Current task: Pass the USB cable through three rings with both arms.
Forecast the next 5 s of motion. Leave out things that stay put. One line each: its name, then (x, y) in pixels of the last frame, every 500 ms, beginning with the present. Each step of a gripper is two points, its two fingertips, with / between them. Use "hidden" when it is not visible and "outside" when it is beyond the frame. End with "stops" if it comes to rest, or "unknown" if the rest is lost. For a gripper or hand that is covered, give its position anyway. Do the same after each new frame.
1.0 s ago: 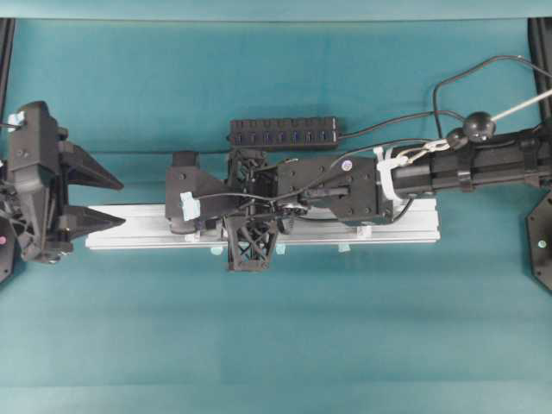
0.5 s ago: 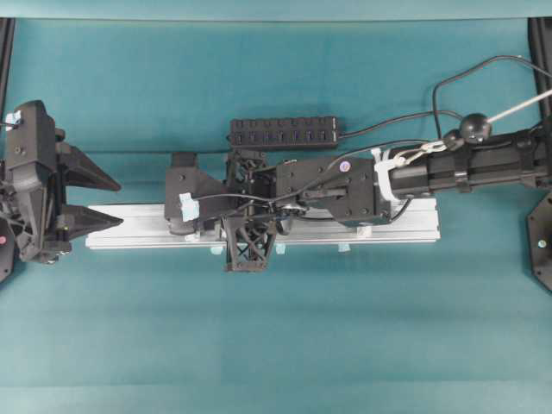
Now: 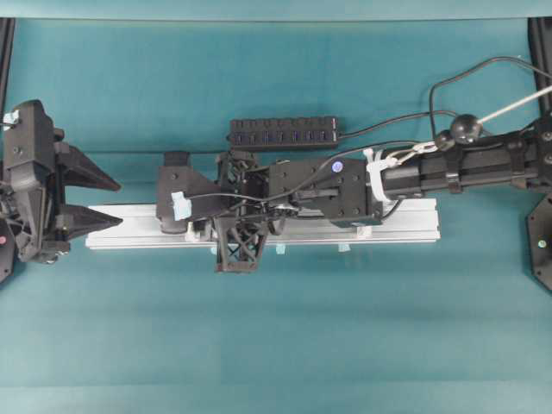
black USB cable: (360, 218) (358, 219) (356, 219) (354, 220) (354, 220) (354, 220) (354, 220) (354, 220) (354, 220) (348, 223) (342, 226)
robot's left gripper: (117, 184)/(120, 222) (118, 184)/(121, 222) (129, 187)/(132, 224) (154, 196)/(158, 231) (165, 206)/(168, 241) (173, 213)/(175, 247) (177, 210)/(180, 244) (178, 216)/(179, 237) (180, 220)/(181, 232) (179, 221)/(179, 233) (165, 223)/(166, 236)
robot's right gripper: (205, 227)/(205, 224) (198, 229)/(199, 226) (192, 228)/(193, 226) (192, 228)/(193, 225) (191, 227)/(192, 225) (191, 227)/(191, 225) (190, 227)/(191, 224) (191, 227)/(191, 224) (190, 227)/(191, 224) (189, 235)/(191, 222) (182, 253)/(190, 198)

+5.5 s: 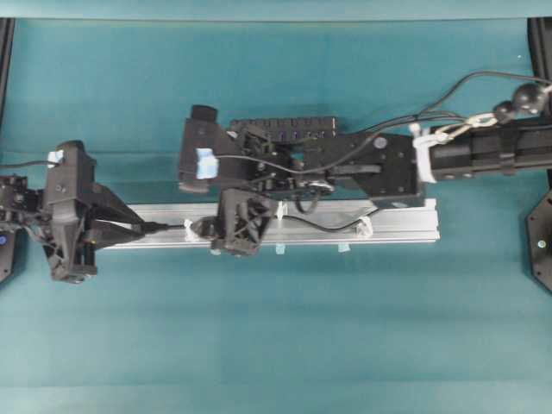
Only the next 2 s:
robot's right gripper: (189, 230)/(198, 173) (203, 229)/(211, 171) (209, 224)/(217, 164) stops

